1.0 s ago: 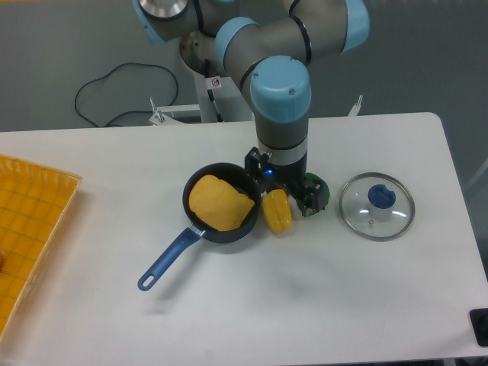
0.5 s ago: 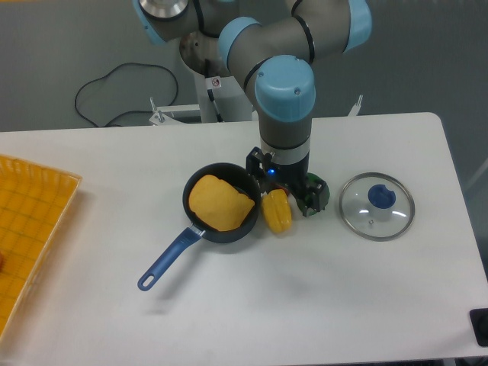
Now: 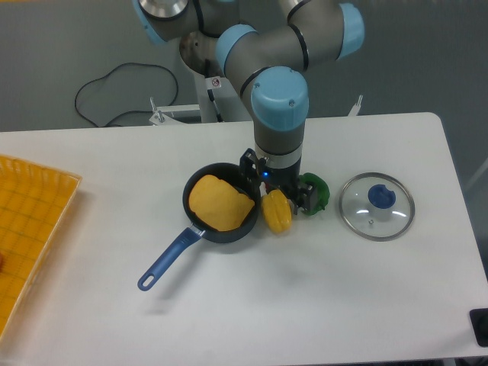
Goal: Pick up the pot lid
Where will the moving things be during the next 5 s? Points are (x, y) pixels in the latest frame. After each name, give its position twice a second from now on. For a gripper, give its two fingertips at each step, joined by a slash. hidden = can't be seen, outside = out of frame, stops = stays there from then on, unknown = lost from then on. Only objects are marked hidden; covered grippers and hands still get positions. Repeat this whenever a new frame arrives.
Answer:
gripper: (296, 210)/(258, 189) (307, 206)/(274, 180) (355, 207)/(324, 179) (396, 201)/(365, 175) (420, 203)/(385, 181) (412, 210)/(378, 186) (406, 212)/(374, 189) (403, 214)/(371, 191) (409, 212)/(376, 188) (405, 211)/(372, 188) (397, 210)/(366, 186)

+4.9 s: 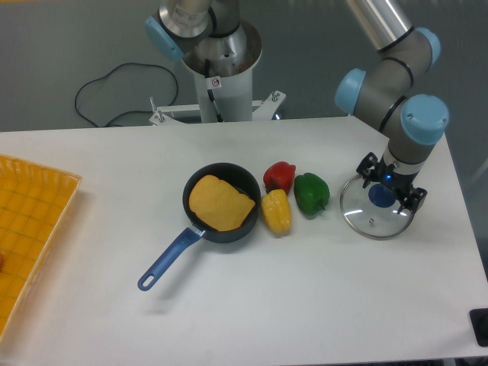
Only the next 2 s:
gripper: (399, 209)/(367, 186) (399, 206)/(368, 182) (392, 204)/(371, 188) (392, 204)/(375, 191) (399, 198)/(381, 184)

